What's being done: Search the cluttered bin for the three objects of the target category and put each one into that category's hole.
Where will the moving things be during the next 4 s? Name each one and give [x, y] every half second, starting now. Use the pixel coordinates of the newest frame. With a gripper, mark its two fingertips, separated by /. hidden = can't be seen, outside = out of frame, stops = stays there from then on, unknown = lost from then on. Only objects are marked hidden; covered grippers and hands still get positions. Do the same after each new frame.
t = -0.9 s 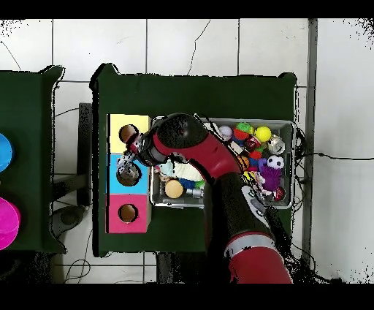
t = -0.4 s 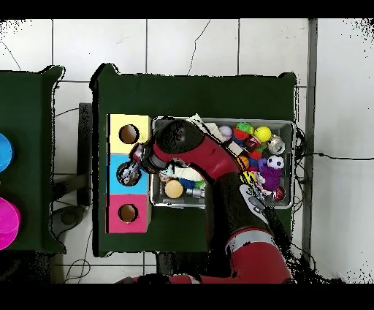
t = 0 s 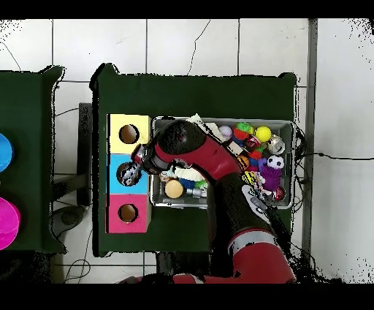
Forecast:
crushed clear plastic bottle: [131, 173] [133, 174] [133, 175] [130, 185] [129, 185] [128, 183] [127, 175] hidden hidden
gripper: [137, 166]/[139, 168] [140, 168]/[142, 169] [139, 170]/[141, 171] [136, 180]/[138, 181] [135, 180]/[137, 181] [133, 177]/[135, 179] [128, 172]/[137, 179] [127, 170]/[136, 176] [129, 175]/[139, 181]

